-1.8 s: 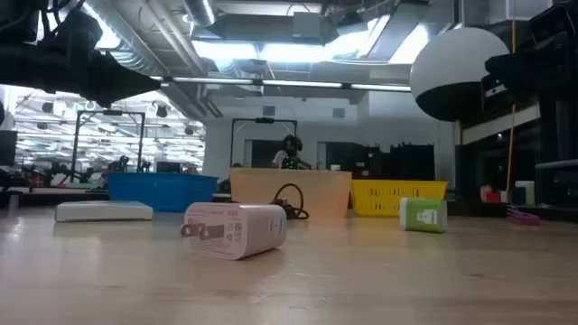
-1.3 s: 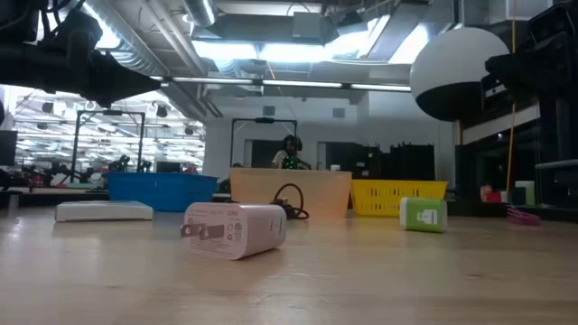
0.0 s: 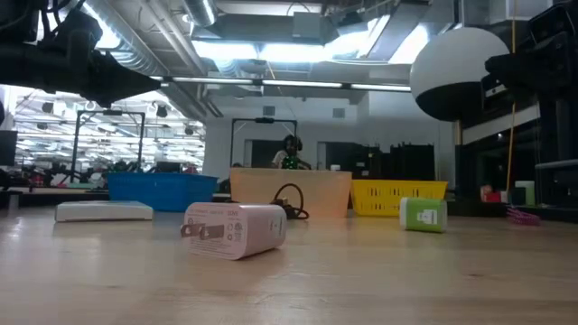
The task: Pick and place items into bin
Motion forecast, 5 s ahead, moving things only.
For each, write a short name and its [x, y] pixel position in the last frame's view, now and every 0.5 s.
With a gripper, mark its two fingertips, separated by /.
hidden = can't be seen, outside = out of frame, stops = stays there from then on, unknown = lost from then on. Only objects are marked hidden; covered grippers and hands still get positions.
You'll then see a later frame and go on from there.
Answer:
robot's left gripper: [160, 86]/[160, 86] [160, 86]/[160, 86] [160, 86]/[160, 86] [160, 86]/[160, 86] [160, 86]/[160, 86] [158, 82]/[158, 82] [159, 83]/[159, 83] [158, 68]/[158, 68] [167, 68]/[167, 68] [186, 55]/[186, 55] [186, 58]/[186, 57]
robot's right gripper: [489, 65]/[489, 65] [489, 65]/[489, 65] [489, 64]/[489, 64] [489, 65]/[489, 65] [489, 65]/[489, 65] [489, 64]/[489, 64] [489, 40]/[489, 40] [468, 53]/[468, 53] [462, 56]/[462, 56] [455, 58]/[455, 58] [433, 66]/[433, 66]

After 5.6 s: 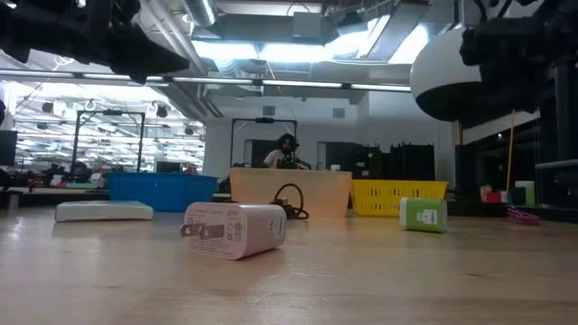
pink coiled cable: [523, 217] [523, 217] [523, 217] [523, 217] [523, 217] [523, 217] [523, 217] [519, 216] [515, 214] [508, 194] [495, 162]
robot's left gripper: [190, 65]/[190, 65] [190, 64]/[190, 64] [192, 52]/[192, 52] stops
robot's right gripper: [471, 127]/[471, 127] [494, 137]/[494, 137] [504, 143]/[504, 143] [510, 156]/[510, 156] [511, 168]/[523, 164] [507, 206]/[526, 203] [516, 222]/[537, 219] [517, 225]/[537, 223] [530, 225]/[531, 225] [526, 208]/[526, 208] [509, 162]/[509, 162]

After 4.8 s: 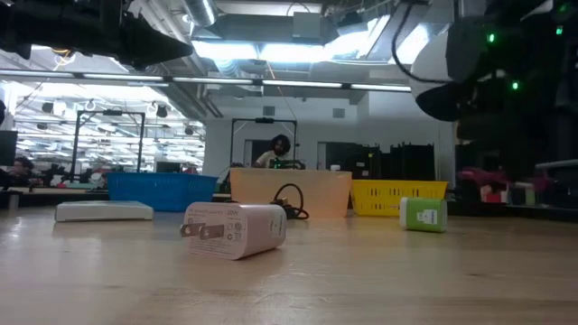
pink coiled cable: [504, 179] [475, 132] [431, 92] [399, 63] [376, 50] [362, 60] [344, 79] [319, 110] [304, 110] [303, 109] [296, 156]
robot's right gripper: [519, 179]/[519, 179] [487, 133]/[487, 133] [440, 89]/[441, 89] [396, 90]/[396, 90] [377, 44]/[377, 44] [367, 49]/[367, 49] [352, 90]/[352, 90] [321, 115]/[321, 115] [311, 117]/[311, 117] [311, 109]/[311, 109] [306, 166]/[306, 166]

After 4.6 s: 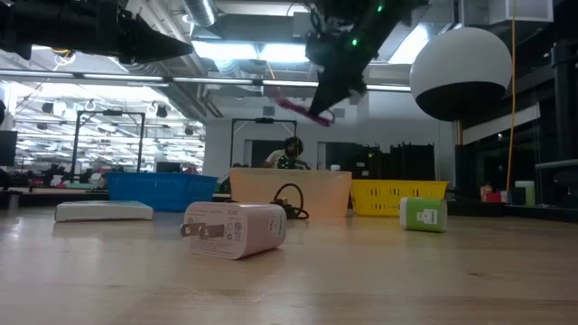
pink coiled cable: [303, 109] [294, 168] [292, 175] hidden hidden hidden hidden hidden hidden hidden hidden
robot's left gripper: [192, 49]/[192, 49] [193, 49]/[192, 49] [192, 51]/[192, 51] [192, 55]/[192, 55] [190, 65]/[190, 65] [183, 87]/[183, 87] [180, 90]/[180, 89] [180, 90]/[180, 90] [182, 76]/[182, 75] [160, 88]/[160, 88] [103, 126]/[103, 126]
robot's right gripper: [312, 117]/[312, 117] [303, 173]/[303, 173] [299, 182]/[299, 182] [298, 182]/[301, 182] [292, 148]/[294, 148] [281, 111]/[281, 111] [299, 116]/[299, 117] [340, 109]/[340, 109] stops

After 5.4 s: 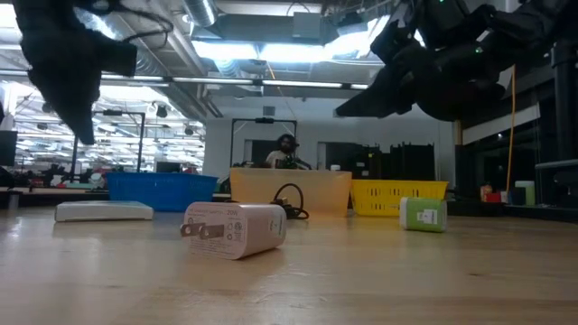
flat white box: [104, 211] [104, 211] [104, 211] [104, 211] [104, 211] [104, 210] [104, 207] [111, 202] [126, 203] [138, 205] [150, 207]
robot's left gripper: [89, 147]/[89, 147] [66, 186]/[66, 186] [84, 194]/[84, 194] [74, 196]/[74, 196] [75, 196]/[75, 196] [73, 196]/[73, 196] [71, 204]/[71, 204] [77, 208]/[77, 208] [92, 209]/[92, 209] [111, 208]/[111, 208] [125, 205]/[125, 205]
robot's right gripper: [337, 113]/[336, 113] [329, 115]/[329, 115] [329, 114]/[329, 115] [329, 115]/[329, 115] [329, 115]/[329, 115] [329, 115]/[329, 116] [329, 116]/[329, 116] [330, 116]/[329, 116] [276, 136]/[276, 136] [236, 148]/[235, 143] [221, 143]/[220, 134]

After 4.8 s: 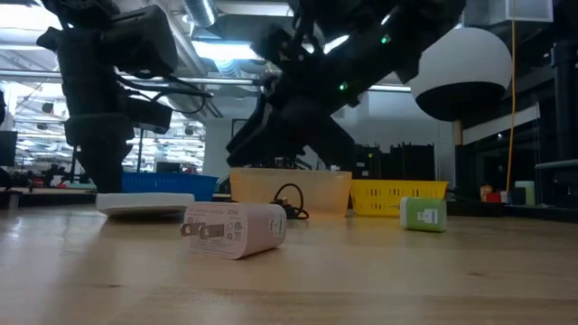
flat white box: [144, 206] [157, 209] [163, 202] [163, 202] [164, 201] [168, 197] [169, 193] [189, 156] [220, 96] [254, 68] [292, 62]
robot's left gripper: [117, 207]/[117, 207] [126, 206]/[126, 206] [123, 217]/[123, 217] [122, 218]/[122, 218] [123, 218]/[123, 218] [127, 218]/[127, 218] [121, 216]/[121, 216] [125, 159]/[125, 159] [152, 98]/[151, 98] [152, 67]/[152, 66] [168, 46]/[168, 46]
robot's right gripper: [230, 158]/[229, 149] [205, 167]/[205, 155] [198, 181]/[199, 167] [199, 189]/[200, 175] [210, 200]/[210, 186] [203, 192]/[203, 179] [203, 183]/[203, 181] [208, 175]/[208, 175] [248, 85]/[248, 85] [310, 67]/[310, 66] [364, 53]/[364, 52]

